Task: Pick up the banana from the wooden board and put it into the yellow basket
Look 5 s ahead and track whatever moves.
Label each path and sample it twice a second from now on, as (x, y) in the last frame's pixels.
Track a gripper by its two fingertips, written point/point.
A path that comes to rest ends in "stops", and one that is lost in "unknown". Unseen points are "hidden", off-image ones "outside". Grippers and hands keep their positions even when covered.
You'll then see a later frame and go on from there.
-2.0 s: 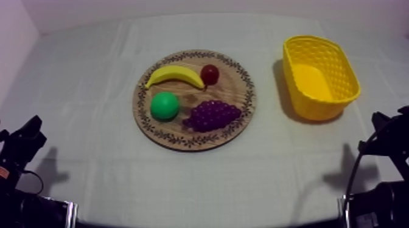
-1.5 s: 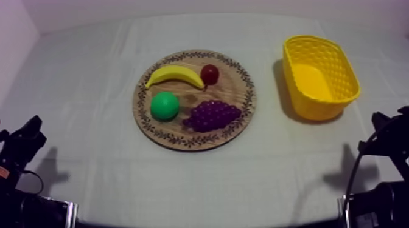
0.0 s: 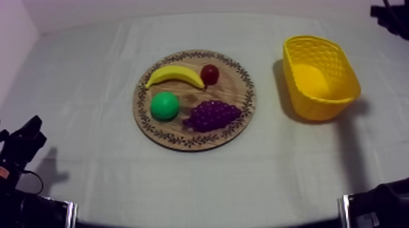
robot's right gripper: (379, 20)/(383, 21) outside (272, 1)/outside (214, 16)/(217, 11) (199, 51)/(201, 46) (174, 55)/(176, 49) (171, 60)/(180, 38) (168, 77)/(184, 38) (167, 75)/(181, 38) (174, 85)/(185, 50) (176, 89)/(186, 55)

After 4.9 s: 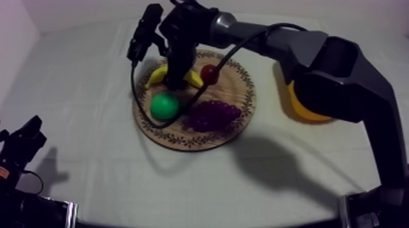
yellow banana: (174, 75) (174, 75) (174, 75) (173, 72) (171, 69) (177, 38) hidden hidden (349, 3) (336, 27) (323, 46)
robot's right gripper: (176, 88)/(186, 54) (174, 93)/(184, 61) (174, 83)/(181, 63) (178, 81)/(181, 69) (176, 77)/(180, 65) (178, 48)/(184, 35) outside outside outside (328, 39)/(341, 38) (312, 55)/(325, 53)

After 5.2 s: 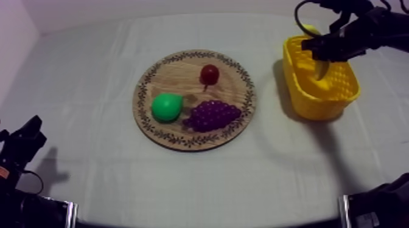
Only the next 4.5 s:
yellow banana: (318, 51) (320, 57) (321, 65) (313, 79) stops
robot's right gripper: (311, 57)/(324, 57) (312, 60)/(325, 60) (312, 68)/(328, 69) (317, 66)/(325, 66) (336, 61)/(336, 61) (349, 104)/(349, 104) (352, 122)/(353, 122) (363, 119)/(363, 119) (364, 116)/(364, 115) (364, 115)/(365, 115)

